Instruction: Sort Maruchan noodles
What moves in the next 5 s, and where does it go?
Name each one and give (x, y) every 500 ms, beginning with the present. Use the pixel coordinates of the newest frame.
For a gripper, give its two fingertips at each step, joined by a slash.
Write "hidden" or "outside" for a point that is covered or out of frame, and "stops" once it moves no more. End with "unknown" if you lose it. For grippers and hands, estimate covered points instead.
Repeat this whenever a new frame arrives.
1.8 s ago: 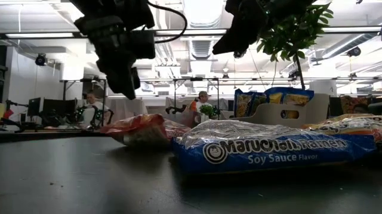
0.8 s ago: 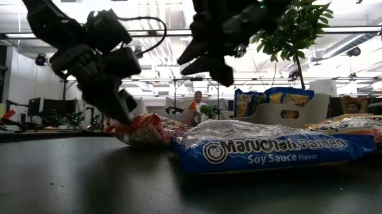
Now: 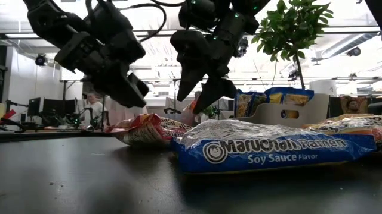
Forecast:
red Maruchan ramen packet: (149, 130) (152, 133) (152, 131) (153, 130) (151, 131) (152, 130) (148, 126) (125, 99) (93, 65) (60, 49) (23, 45)
left gripper: (143, 107)/(146, 104) (124, 134)/(130, 131) (125, 138)/(131, 134) (125, 140)/(132, 137) (129, 140)/(135, 136) (129, 141)/(135, 137) (133, 97)/(138, 95) (125, 36)/(128, 34) (115, 1)/(119, 0) outside outside
right gripper: (179, 101)/(195, 114) (179, 106)/(197, 119) (169, 104)/(189, 116) (159, 101)/(180, 113) (146, 111)/(174, 119) (148, 117)/(174, 123) (150, 112)/(167, 115) (133, 82)/(144, 86) (105, 46)/(113, 52) (72, 30)/(78, 37) (27, 28)/(29, 35)

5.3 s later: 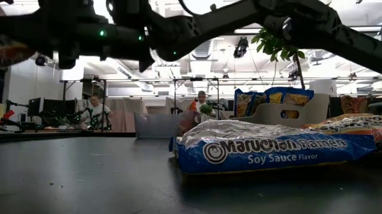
red Maruchan ramen packet: (0, 43) (0, 50) (0, 57) (0, 61) (1, 65) (2, 68) stops
right gripper: (0, 27)/(0, 33) (0, 34)/(0, 40) (0, 38)/(0, 46) (11, 32)/(14, 40) (30, 20)/(38, 27) (49, 8)/(62, 14) outside outside outside outside outside

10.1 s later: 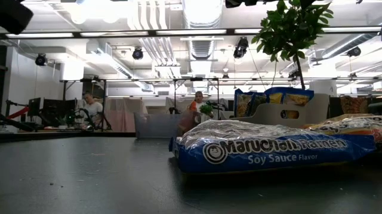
blue Maruchan soy sauce ramen packet: (267, 147) (267, 147) (267, 147) (267, 147) (267, 147) (267, 147) (267, 147) (267, 147) (267, 147) (267, 147) (248, 146)
left gripper: outside outside outside outside (36, 29)/(44, 26) (62, 34)/(67, 31) (107, 37)/(111, 34) (129, 39)/(133, 36) (136, 41)/(139, 38) (143, 44)/(146, 40) (143, 43)/(146, 40)
right gripper: outside outside outside outside outside outside (205, 4)/(207, 7) (218, 31)/(218, 33) (240, 75)/(237, 76) (262, 120)/(256, 118) (236, 126)/(230, 125)

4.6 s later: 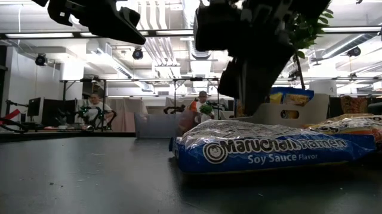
blue Maruchan soy sauce ramen packet: (267, 147) (243, 145) (225, 144) (220, 144) (196, 140) (185, 136) stops
left gripper: (143, 44)/(146, 40) (144, 43)/(146, 40) (145, 41)/(148, 37) (146, 40)/(149, 36) (147, 37)/(150, 34) (146, 57)/(149, 54) (160, 94)/(163, 90) (160, 121)/(164, 118) (152, 133)/(155, 130) (144, 140)/(147, 137) (152, 130)/(155, 127)
right gripper: (249, 117)/(244, 115) (232, 129)/(227, 127) (204, 129)/(199, 127) (203, 116)/(199, 114) (208, 131)/(204, 129) (198, 127)/(195, 126) (204, 117)/(204, 116) (205, 117)/(214, 120) (195, 112)/(213, 121) (191, 113)/(211, 123) (192, 114)/(211, 124)

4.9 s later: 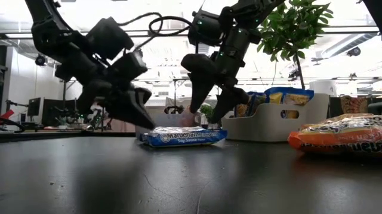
blue Maruchan soy sauce ramen packet: (184, 136) (185, 135) (185, 134) (185, 133) (185, 131) (183, 130) (181, 129) (179, 128) (172, 128) (180, 130) (181, 130)
left gripper: (152, 129)/(155, 126) (150, 135)/(154, 132) (149, 141)/(153, 137) (148, 144)/(152, 140) (148, 144)/(153, 140) (146, 137)/(150, 133) (143, 125)/(146, 121) (139, 112)/(142, 109) (136, 132)/(139, 129) (144, 142)/(149, 138) (146, 144)/(151, 140)
right gripper: (193, 114)/(212, 124) (188, 116)/(208, 125) (183, 118)/(204, 126) (179, 119)/(199, 125) (177, 118)/(194, 122) (176, 118)/(191, 121) (177, 117)/(190, 119) (178, 116)/(189, 118) (174, 111)/(185, 116) (169, 115)/(189, 122) (169, 120)/(188, 123)

